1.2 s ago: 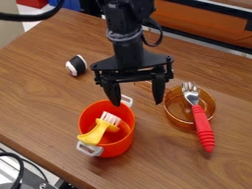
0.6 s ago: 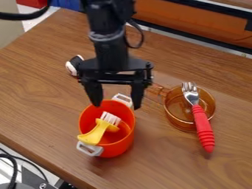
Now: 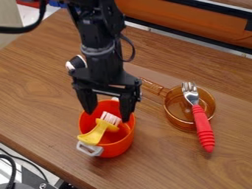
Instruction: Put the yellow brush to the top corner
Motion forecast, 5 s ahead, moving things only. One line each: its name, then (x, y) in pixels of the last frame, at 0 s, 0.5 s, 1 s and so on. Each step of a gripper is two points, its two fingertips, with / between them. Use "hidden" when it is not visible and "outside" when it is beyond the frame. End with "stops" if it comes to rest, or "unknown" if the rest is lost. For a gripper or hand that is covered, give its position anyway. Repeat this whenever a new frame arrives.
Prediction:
yellow brush: (101, 128) (101, 128) (101, 128) (101, 128) (102, 128) (103, 120) (101, 101) (94, 81) (86, 64) (118, 46) (137, 53)
black robot gripper: (89, 114)/(125, 122) (88, 120)/(122, 129) (87, 124)/(120, 134) (89, 129)/(120, 138) (91, 133)/(119, 143) (93, 124)/(112, 133) (89, 106)/(108, 113) (82, 86)/(101, 91) (75, 69)/(94, 73) (108, 51)/(126, 54) (129, 58)/(145, 59)

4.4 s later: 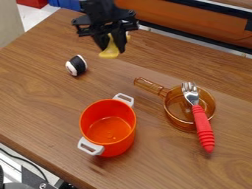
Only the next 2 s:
yellow brush: (114, 45) (133, 52) (153, 58) (162, 62) (164, 64)
black robot gripper: (104, 50)/(122, 52) (124, 56)/(141, 58) (145, 63)/(160, 63) (154, 66)/(169, 65) (153, 69)/(174, 66)

